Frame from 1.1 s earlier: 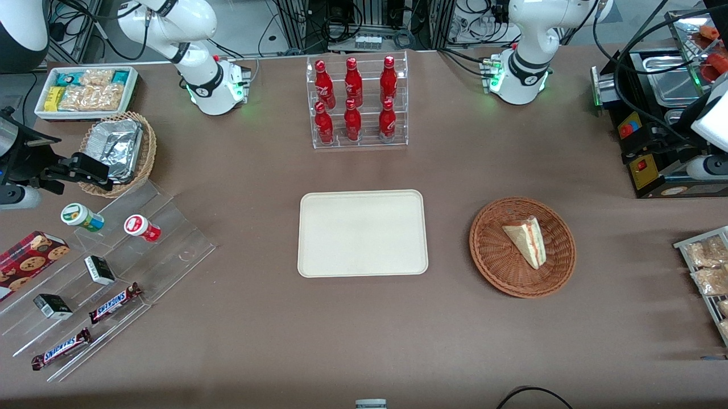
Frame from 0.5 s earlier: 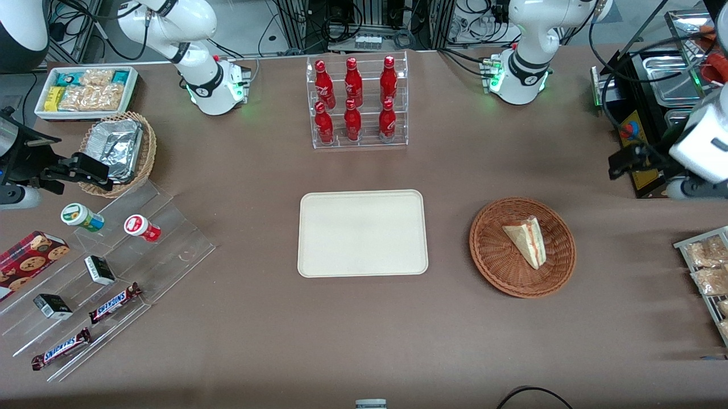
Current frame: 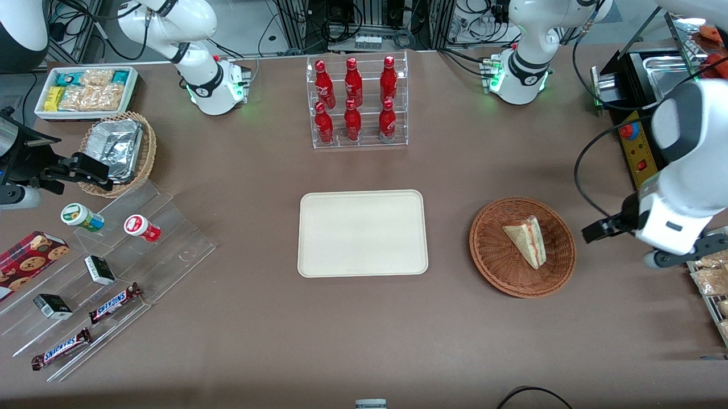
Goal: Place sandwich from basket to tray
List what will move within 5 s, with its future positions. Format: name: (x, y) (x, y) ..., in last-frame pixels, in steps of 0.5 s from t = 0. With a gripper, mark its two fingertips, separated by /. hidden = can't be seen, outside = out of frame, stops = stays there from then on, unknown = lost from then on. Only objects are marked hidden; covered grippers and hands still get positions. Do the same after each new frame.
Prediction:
triangular sandwich: (527, 241) (527, 241) (527, 241) (527, 241) (527, 241) (527, 241) (529, 240) (488, 237) (430, 230) (390, 227) (375, 225)
gripper: (587, 238)/(626, 226) (558, 253)/(586, 235) (527, 250)/(554, 232) (521, 241)/(548, 225) (518, 240)/(544, 224) (522, 235)/(534, 228) (530, 227)/(535, 225) (486, 218)/(491, 216) (420, 208)/(426, 208) (386, 209)/(390, 209) (373, 212)/(377, 212)

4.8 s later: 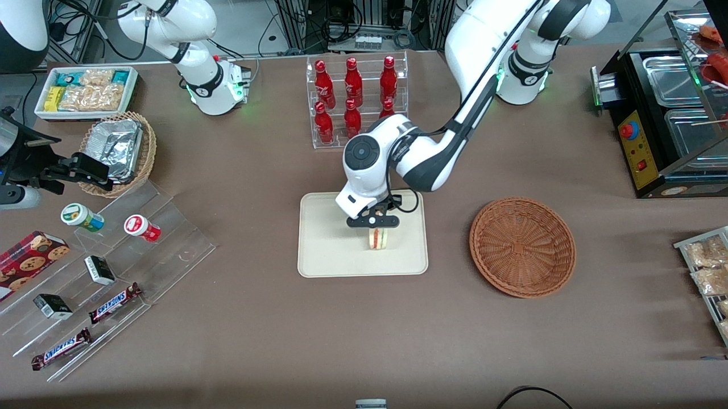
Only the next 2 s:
gripper: (377, 212)/(382, 211) (370, 213)/(378, 212) (366, 217)/(396, 213) (442, 203)/(482, 191) (531, 169)/(575, 159)

